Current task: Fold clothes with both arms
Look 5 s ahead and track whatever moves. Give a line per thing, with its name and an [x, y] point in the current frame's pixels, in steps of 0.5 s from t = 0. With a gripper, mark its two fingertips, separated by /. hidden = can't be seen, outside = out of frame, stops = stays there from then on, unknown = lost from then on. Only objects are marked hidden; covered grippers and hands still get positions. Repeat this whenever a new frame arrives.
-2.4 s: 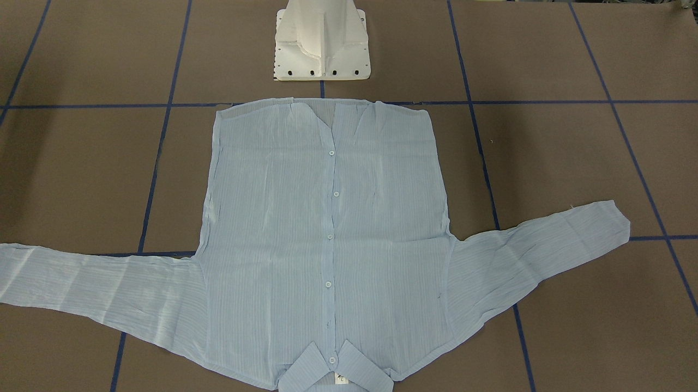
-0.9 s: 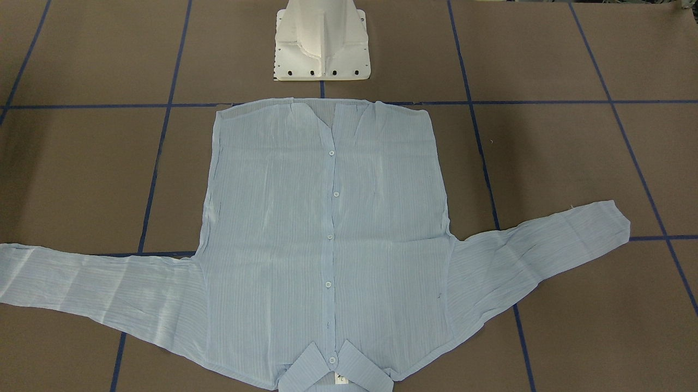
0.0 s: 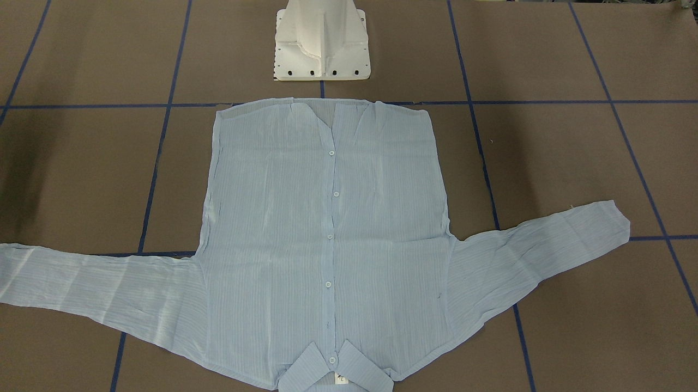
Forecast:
light blue button-up shirt: [314, 250] [314, 250] [314, 250] [314, 250] [314, 250] [314, 250] [321, 249] [330, 248] [337, 247] [344, 245] [349, 244]
robot's right gripper: outside [11, 247]/outside [10, 248]/outside [8, 250]/outside [9, 251]/outside outside [10, 260]/[8, 261] [101, 269]/[99, 270] [238, 249]/[237, 250] [318, 248]/[317, 248] [367, 248]/[366, 249]

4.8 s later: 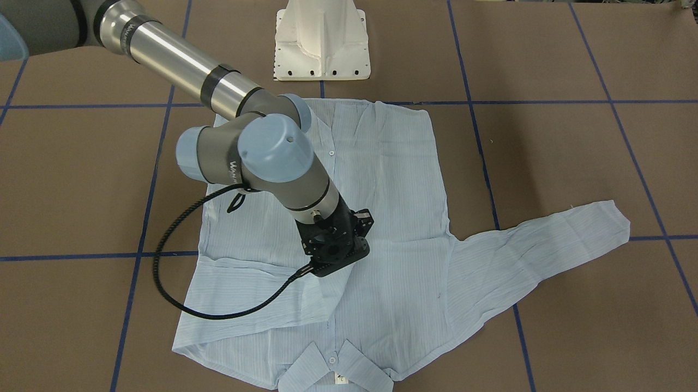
robot's left gripper: outside outside outside outside/[668, 209] [658, 212]/[623, 213] [648, 221]/[617, 222] [635, 224]/[612, 225] [629, 226]/[610, 227] stops
robot's right gripper: [352, 252]/[352, 252] [397, 234]/[385, 241] [410, 223]/[375, 241] [367, 226]/[325, 239] [276, 238]/[228, 252] [194, 233]/[144, 250] [178, 231]/[127, 248] stops

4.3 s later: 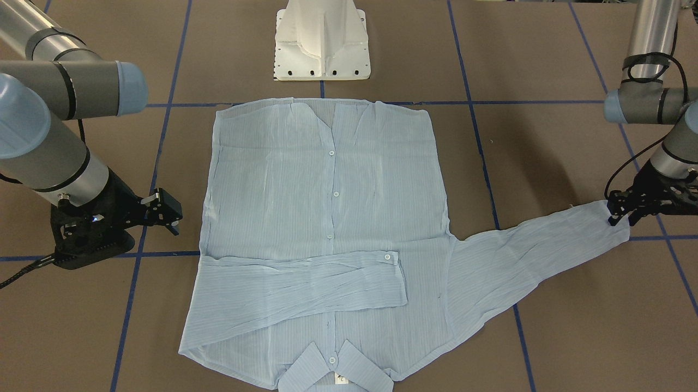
light blue button-up shirt: [349, 244] [349, 244] [349, 244] [349, 244] [349, 244] [349, 244] [349, 244] [349, 244] [346, 244] [336, 243] [326, 243]
robot's left gripper: [628, 225]/[611, 224] [626, 225]/[608, 224] [626, 224]/[609, 223] [627, 223]/[610, 223] [626, 223]/[613, 222] [623, 223]/[615, 222] [611, 220]/[611, 220] [588, 214]/[588, 214] [525, 196]/[525, 196] [439, 170]/[439, 170] [380, 186]/[380, 186]
robot's right gripper: [176, 231]/[125, 249] [175, 232]/[124, 249] [176, 232]/[125, 249] [177, 231]/[126, 248] [180, 230]/[129, 247] [184, 229]/[134, 247] [175, 225]/[125, 242] [138, 216]/[87, 232] [84, 200]/[33, 214] [49, 192]/outside [44, 193]/outside

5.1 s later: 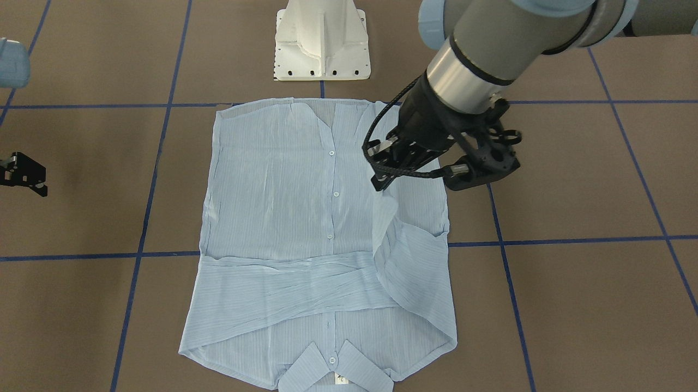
robot's left gripper: [364, 190]/[363, 190] [290, 219]/[290, 219] [255, 227]/[255, 227] [243, 211]/[221, 214] [277, 209]/[237, 213] [363, 175]/[325, 175] [411, 138]/[371, 135] [416, 133]/[376, 131] stops
robot's right gripper: [44, 193]/outside [41, 192]/outside [41, 192]/outside [46, 189]/outside [69, 181]/[20, 194] [162, 160]/[119, 166] [214, 123]/[178, 127] [226, 105]/[191, 110] [233, 107]/[202, 111] [235, 114]/[208, 116] [237, 118]/[211, 120]

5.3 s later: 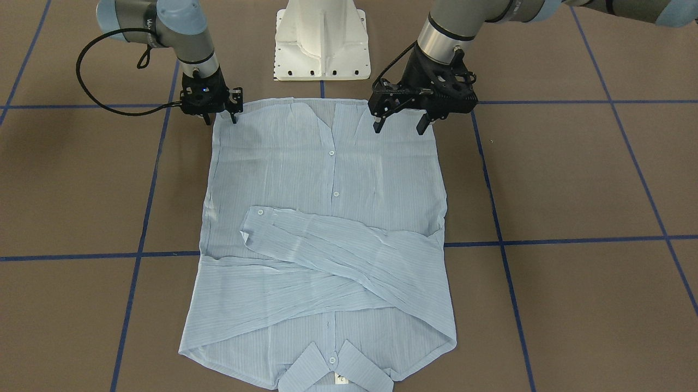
robot's left gripper: [416, 134]/[377, 132] [416, 135]/[378, 133] [417, 138]/[381, 136] [433, 135]/[399, 136] [448, 123]/[420, 125] [448, 124]/[424, 126] [429, 118]/[406, 121] [429, 118]/[407, 120] [431, 119]/[411, 122] [428, 120]/[414, 122] [420, 116]/[420, 116]
robot's right gripper: [234, 121]/[210, 123] [227, 124]/[214, 124] [222, 123]/[222, 123] stops

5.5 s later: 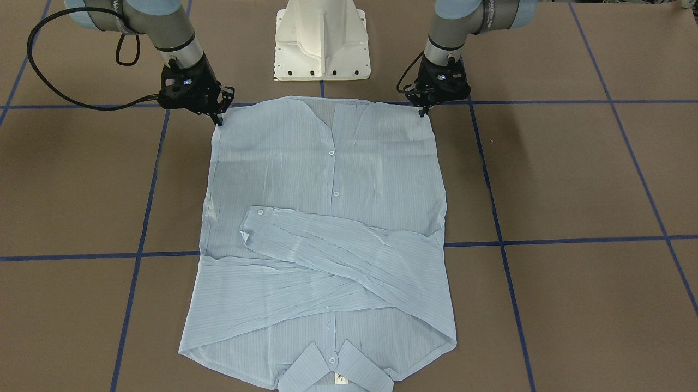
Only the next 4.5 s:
light blue button-up shirt: [324, 243] [324, 243] [323, 245] [322, 251] [321, 259] [321, 269] [321, 282] [321, 293] stops
robot's left gripper: [423, 118]/[423, 118] [430, 122]/[430, 122] [430, 123]/[430, 123] [433, 125]/[433, 125] [434, 128]/[433, 128] [444, 158]/[443, 158] [446, 209]/[446, 209] [450, 260]/[450, 260] [459, 280]/[458, 280] [462, 287]/[462, 287]
robot's right gripper: [218, 125]/[218, 125] [210, 129]/[210, 129] [200, 132]/[200, 132] [189, 136]/[189, 136] [187, 146]/[187, 146] [188, 170]/[188, 170] [177, 223]/[177, 223] [176, 274]/[176, 274] [188, 298]/[188, 298] [186, 314]/[186, 314]

